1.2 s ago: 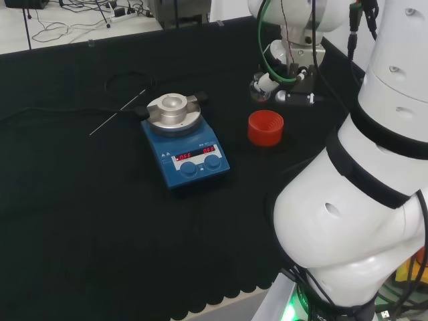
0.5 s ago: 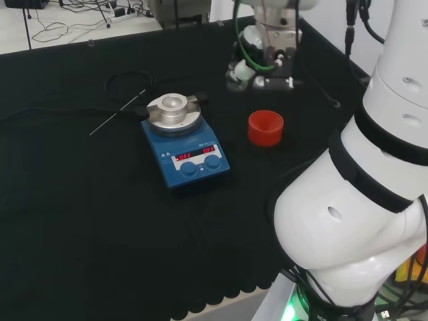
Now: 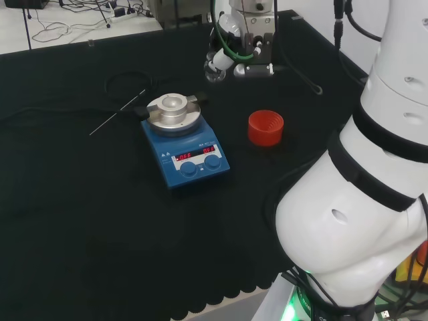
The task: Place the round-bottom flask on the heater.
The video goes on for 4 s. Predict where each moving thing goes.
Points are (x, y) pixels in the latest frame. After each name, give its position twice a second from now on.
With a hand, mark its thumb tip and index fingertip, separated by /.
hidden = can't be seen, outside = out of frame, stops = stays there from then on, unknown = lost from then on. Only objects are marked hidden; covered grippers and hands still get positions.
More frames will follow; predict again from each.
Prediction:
round-bottom glass flask: (215, 69) (202, 73) (181, 83) (176, 89) (174, 92) (173, 94) stops
five-fingered robot hand: (210, 66)/(216, 56) (197, 69)/(203, 60) (176, 79)/(181, 69) (171, 84)/(177, 74) (168, 87)/(174, 77) (168, 89)/(173, 78) (168, 87)/(174, 76) (168, 83)/(175, 73) (168, 80)/(176, 70)

